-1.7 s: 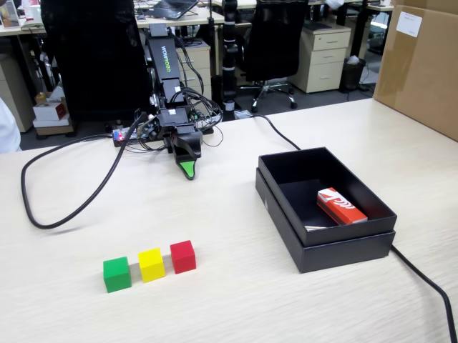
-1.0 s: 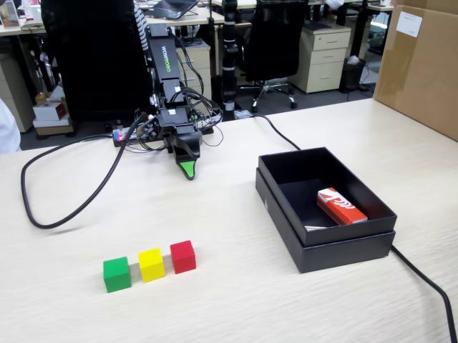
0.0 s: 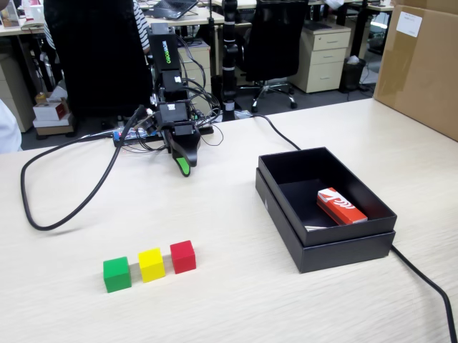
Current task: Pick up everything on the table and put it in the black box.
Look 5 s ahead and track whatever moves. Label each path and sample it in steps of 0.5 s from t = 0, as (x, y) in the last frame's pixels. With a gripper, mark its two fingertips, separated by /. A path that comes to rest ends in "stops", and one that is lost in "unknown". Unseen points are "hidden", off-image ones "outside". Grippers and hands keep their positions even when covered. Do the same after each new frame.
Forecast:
green cube: (117, 274) (117, 274) (117, 274) (117, 274) (117, 274) (117, 274) (123, 238) (129, 201) (173, 157) (270, 117) (301, 151)
black robot gripper: (187, 176)/(194, 166) (165, 177)/(165, 171) (144, 177)/(137, 176) (129, 192)/(119, 195) (125, 228)/(117, 237) (120, 263)/(114, 279) (126, 232)/(122, 245) (132, 202)/(129, 211) (174, 162)/(179, 166) (266, 123)/(285, 122) (297, 155)/(316, 156)

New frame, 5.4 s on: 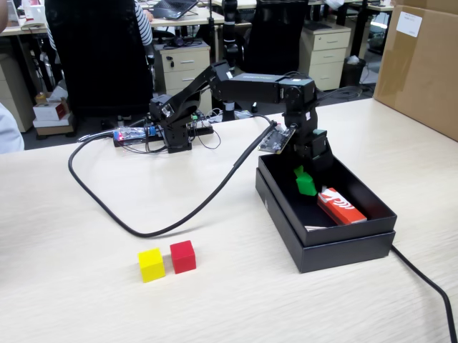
green cube: (306, 184) (296, 191) (300, 192) stops
yellow cube: (152, 265) (152, 265) (152, 265) (152, 265) (152, 265) (152, 265) (152, 265) (152, 265) (150, 263) (155, 225) (182, 158)
black robot gripper: (302, 186)/(318, 190) (292, 183)/(311, 187) (281, 143)/(312, 131) (219, 125)/(233, 113) (179, 146)/(181, 140) (164, 187)/(162, 186) (155, 228)/(152, 237) (153, 249)/(151, 263) (151, 261)/(148, 278) (156, 228)/(154, 238) (181, 163)/(184, 170)

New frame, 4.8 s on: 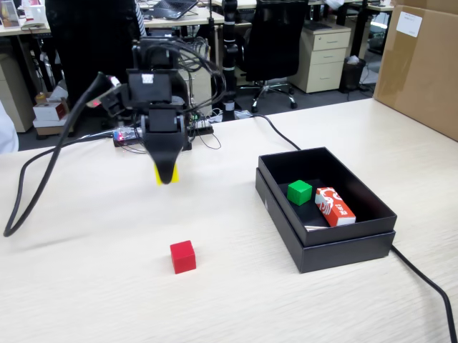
yellow cube: (167, 171) (214, 141) (285, 135) (304, 171) (303, 175) (302, 179) stops
red cube: (183, 257) (183, 257) (183, 257) (183, 257) (183, 257) (183, 257) (183, 257) (183, 257) (183, 257) (182, 256) (194, 229)
black robot gripper: (167, 176)/(166, 183) (211, 147)/(220, 152) (280, 141)/(300, 139) (295, 168)/(319, 161) (280, 156)/(305, 143) (265, 144)/(292, 125) (197, 152)/(205, 144) (184, 194)/(188, 196) (180, 236)/(182, 242) (181, 252)/(185, 265) (193, 232)/(199, 241)

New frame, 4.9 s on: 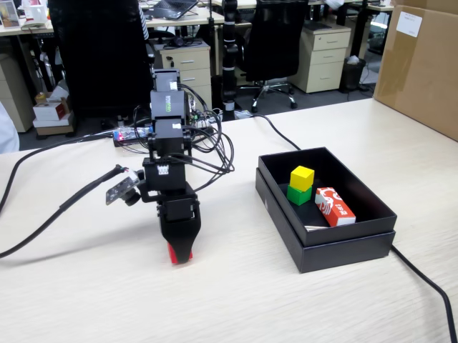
red cube: (180, 249) (249, 145) (269, 170) (290, 195) (302, 210) stops
black robot gripper: (180, 252)/(183, 263) (245, 151)/(260, 154) (260, 164)/(281, 167) (276, 177)/(301, 180) (278, 175)/(307, 174) (237, 153)/(258, 146) (195, 156)/(202, 153) (189, 174)/(191, 166) (189, 181)/(190, 174) (188, 182)/(188, 179) (188, 182)/(188, 179)

